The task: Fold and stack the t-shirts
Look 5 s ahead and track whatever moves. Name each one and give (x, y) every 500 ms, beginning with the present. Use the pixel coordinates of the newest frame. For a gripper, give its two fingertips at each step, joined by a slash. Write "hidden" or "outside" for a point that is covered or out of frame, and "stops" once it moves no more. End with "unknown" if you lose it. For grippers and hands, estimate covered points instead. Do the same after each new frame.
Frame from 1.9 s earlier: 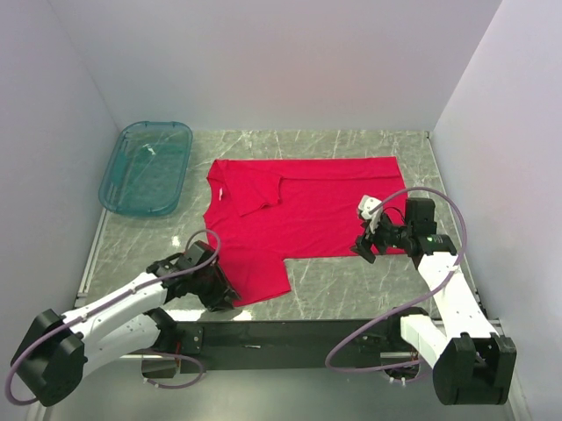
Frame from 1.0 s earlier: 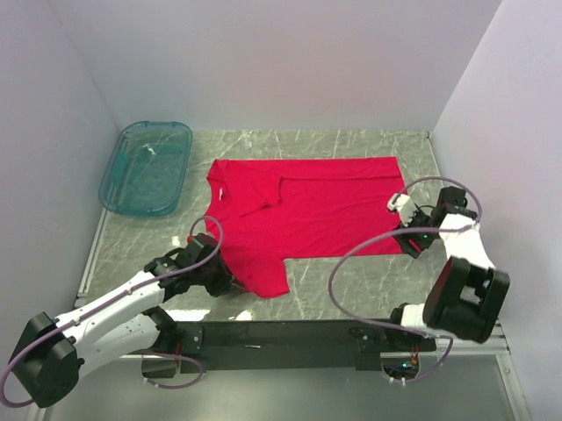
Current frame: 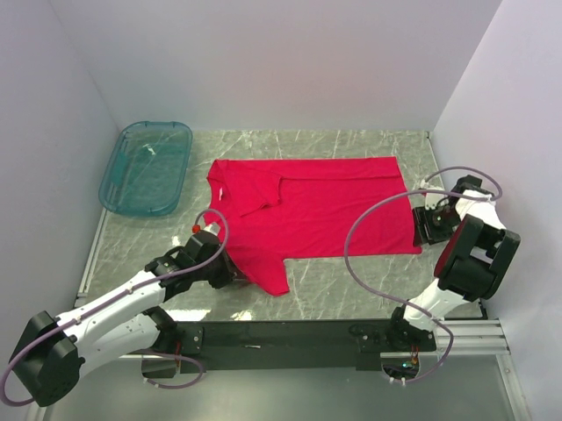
red t-shirt: (301, 215) (301, 215) (301, 215) (301, 215) (302, 212) (305, 205) (307, 199) (308, 196) stops
robot's left gripper: (245, 277)/(245, 277) (244, 277)/(244, 277) (244, 278)/(244, 278) (243, 279)/(243, 279) (242, 268)/(242, 268) (237, 225)/(237, 225) (234, 199)/(234, 199) (230, 188)/(230, 188) (230, 183)/(230, 183) (229, 178)/(229, 178) (234, 174)/(234, 174)
robot's right gripper: (414, 245)/(428, 244) (415, 253)/(425, 244) (415, 254)/(421, 245) (417, 254)/(418, 254) (417, 240)/(417, 240) (412, 231)/(412, 231) (408, 217)/(408, 217) (408, 209)/(408, 209) (408, 204)/(408, 204) stops

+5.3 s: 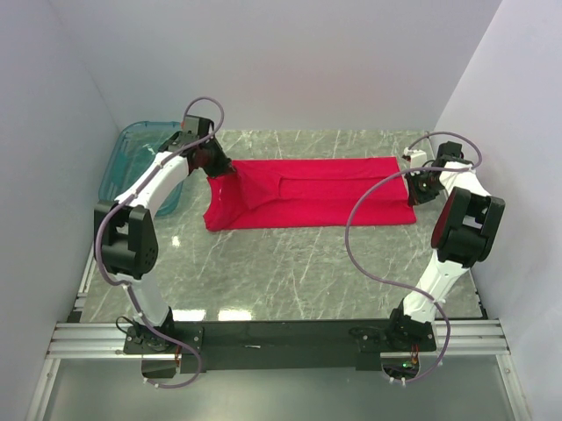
robot's left gripper: (235, 170)/(235, 170) (235, 167)/(235, 167) (234, 168)/(234, 168) (236, 169)/(236, 169) (237, 168)/(237, 168) (237, 168)/(237, 168) (238, 167)/(238, 167) (240, 162)/(242, 161) (222, 153)/(238, 146) (179, 217)/(200, 208) (178, 228)/(198, 217)
robot's right gripper: (409, 204)/(409, 204) (409, 205)/(409, 205) (409, 203)/(409, 203) (404, 197)/(415, 195) (397, 193)/(407, 191) (394, 196)/(404, 194) (392, 196)/(402, 194) (391, 196)/(401, 194) (348, 209)/(355, 202) (254, 197)/(259, 186) (249, 204)/(253, 195)

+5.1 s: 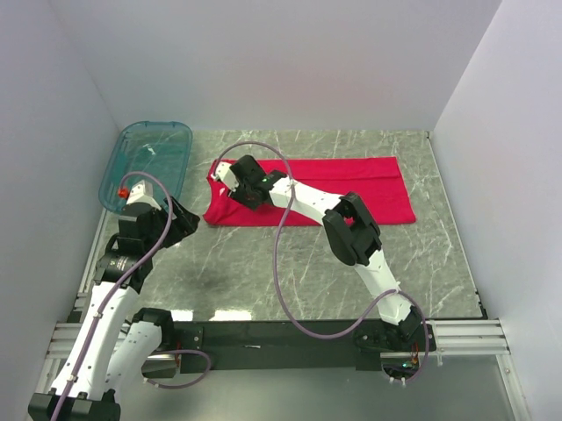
robot's left gripper: (178, 228)/(198, 217) (178, 229)/(198, 218) (178, 229)/(198, 218) (178, 229)/(198, 219) (178, 230)/(198, 219) (192, 233)/(210, 222) (202, 226)/(215, 221) (207, 217)/(213, 216) (210, 213)/(210, 213) (204, 210)/(207, 210) (208, 205)/(208, 205)
robot's right gripper: (249, 204)/(254, 195) (249, 208)/(253, 200) (252, 203)/(252, 202) (253, 201)/(253, 201) (275, 173)/(282, 166) (295, 176)/(308, 162) (296, 215)/(303, 198) (305, 210)/(314, 195) (310, 204)/(319, 190) (314, 203)/(323, 189) (320, 200)/(330, 186)

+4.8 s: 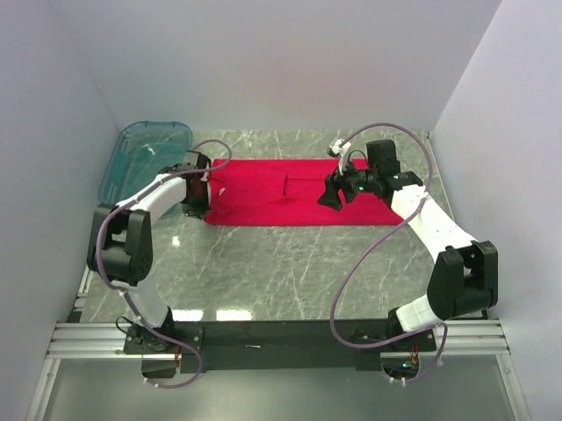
red t-shirt: (308, 192) (308, 192) (308, 192) (307, 192) (307, 192) (308, 193) (314, 231) (316, 242) (315, 243) (315, 243) (322, 239)
robot's left gripper: (202, 217)/(202, 217) (219, 211)/(219, 211) (216, 218)/(216, 218) (200, 195)/(215, 192) (165, 213)/(190, 206) (181, 231)/(200, 219) (201, 242)/(213, 229) (216, 231)/(226, 220) (211, 249)/(222, 238) stops
robot's right gripper: (318, 201)/(328, 187) (321, 199)/(331, 186) (323, 199)/(333, 186) (322, 234)/(326, 215) (318, 239)/(321, 219) (320, 226)/(320, 225) (316, 263)/(316, 263) (300, 211)/(307, 197) (280, 203)/(294, 199) (279, 198)/(291, 193) (287, 199)/(287, 199)

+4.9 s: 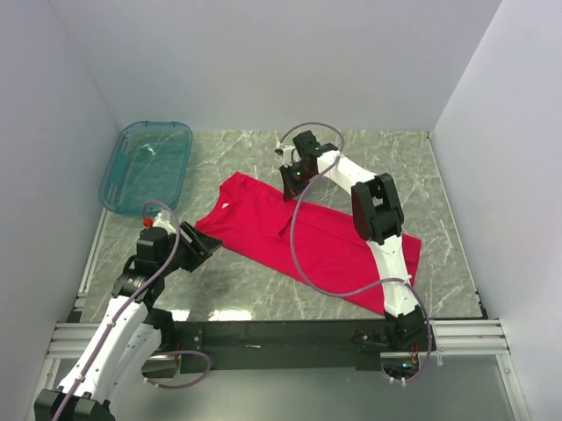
red t-shirt: (315, 243) (348, 221) (353, 217) (353, 217) (353, 217) (318, 218) (292, 218) (292, 218) (292, 218) (291, 219) (290, 224)
robot's left gripper: (211, 253)/(221, 242) (214, 255)/(223, 244) (256, 230)/(266, 223) (298, 210)/(306, 204) (306, 206)/(306, 206) (255, 202)/(255, 202) (226, 199)/(237, 192) (223, 240)/(239, 232) (259, 293)/(273, 286) (274, 288)/(274, 288) (267, 298)/(267, 298)
robot's right gripper: (286, 200)/(286, 200) (337, 167)/(343, 168) (354, 180)/(375, 177) (367, 184)/(389, 178) (372, 184)/(393, 179) (372, 184)/(392, 179) (351, 203)/(367, 191) (335, 235)/(353, 227) (339, 229)/(355, 219) stops

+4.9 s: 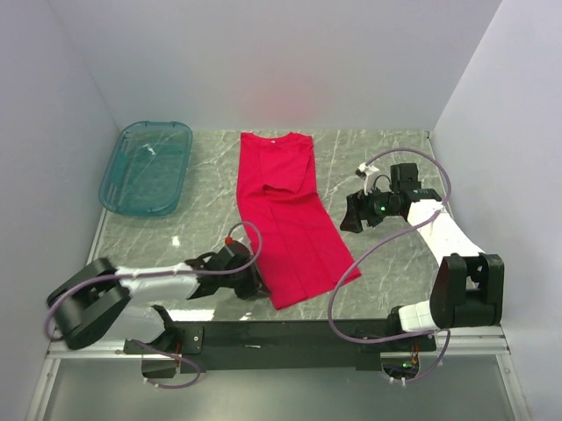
robot's left gripper: (271, 293)/(271, 293) (247, 301)/(265, 293) (259, 276)/(276, 295) (261, 286)/(265, 318) (273, 301)/(272, 329) (275, 309)/(275, 325) (276, 316)/(275, 324) (275, 321)/(275, 324) (275, 317)/(275, 323) stops
robot's right gripper: (341, 227)/(356, 218) (334, 222)/(348, 214) (341, 282)/(339, 251) (344, 309)/(334, 288) (341, 304)/(335, 289) (338, 296)/(336, 293) (342, 304)/(335, 288) (344, 310)/(336, 293) stops

